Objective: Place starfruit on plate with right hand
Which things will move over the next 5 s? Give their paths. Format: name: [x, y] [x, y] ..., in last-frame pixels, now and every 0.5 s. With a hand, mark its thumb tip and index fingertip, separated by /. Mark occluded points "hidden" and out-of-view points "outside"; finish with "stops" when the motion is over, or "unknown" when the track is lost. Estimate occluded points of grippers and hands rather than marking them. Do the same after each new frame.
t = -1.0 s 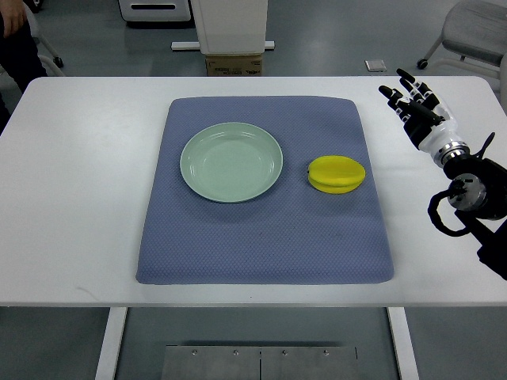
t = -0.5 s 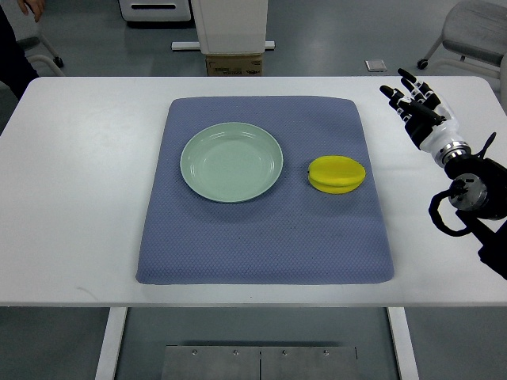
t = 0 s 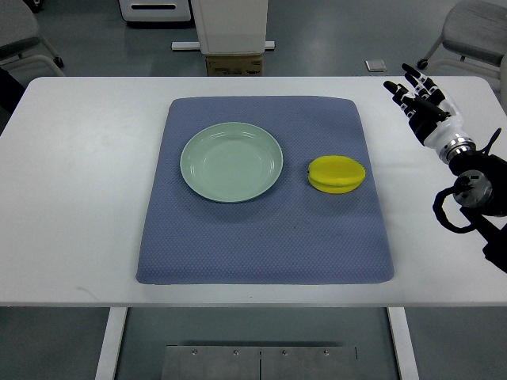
right robot hand: [386, 84]/[403, 66] [385, 82]/[403, 64] [392, 68]/[411, 48] [393, 65]/[412, 41] [375, 99]/[382, 65] [357, 132]/[353, 88] [343, 166]/[330, 119] [336, 188]/[322, 144] [333, 193]/[320, 150] [331, 193]/[319, 157] [326, 181]/[317, 149]

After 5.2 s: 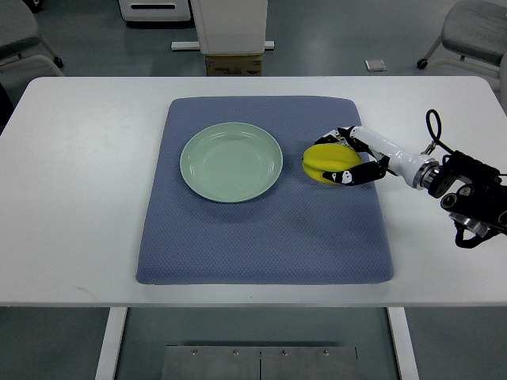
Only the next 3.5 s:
yellow starfruit: [332, 164] [366, 89] [309, 107] [253, 126] [254, 148] [251, 159] stops
right robot hand: [324, 175]/[315, 143] [357, 102]/[348, 66] [301, 120]/[292, 86] [245, 139]/[236, 106] [248, 160]/[241, 126] [251, 152]/[247, 109] [282, 111]/[289, 72] [353, 77]/[375, 58]

